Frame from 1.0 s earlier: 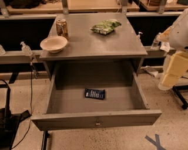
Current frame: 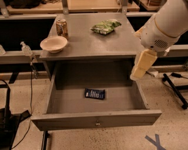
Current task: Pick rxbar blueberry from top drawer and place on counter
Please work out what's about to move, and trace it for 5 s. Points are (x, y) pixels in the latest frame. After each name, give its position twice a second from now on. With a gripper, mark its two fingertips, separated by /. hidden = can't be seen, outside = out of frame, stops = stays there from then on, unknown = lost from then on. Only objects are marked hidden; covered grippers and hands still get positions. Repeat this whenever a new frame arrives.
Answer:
robot gripper with yellow fingers: (133, 78)/(135, 35) (117, 86)/(119, 47) (102, 94)/(104, 60) (91, 98)/(94, 68) (90, 97)/(93, 66) (92, 98)/(96, 70) (95, 101)/(100, 75) (95, 103)/(99, 79) (95, 103)/(97, 85) (94, 102)/(95, 88) (94, 100)/(95, 91)

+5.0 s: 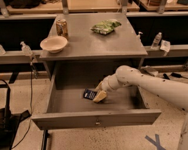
dark blue rxbar snack bar: (93, 96) (92, 92) (91, 87) (86, 81) (82, 76) (86, 62) (90, 49) (94, 39) (95, 35) (97, 35) (99, 40)
robot gripper with yellow fingers: (94, 100)/(95, 91) (93, 93)/(93, 86) (91, 85)/(92, 81) (86, 78)/(86, 75) (83, 74)/(82, 71) (87, 59)/(86, 56) (91, 44)/(90, 42) (94, 33)/(93, 31) (95, 29)/(94, 27) (95, 29)/(96, 24) (94, 35)/(98, 19)

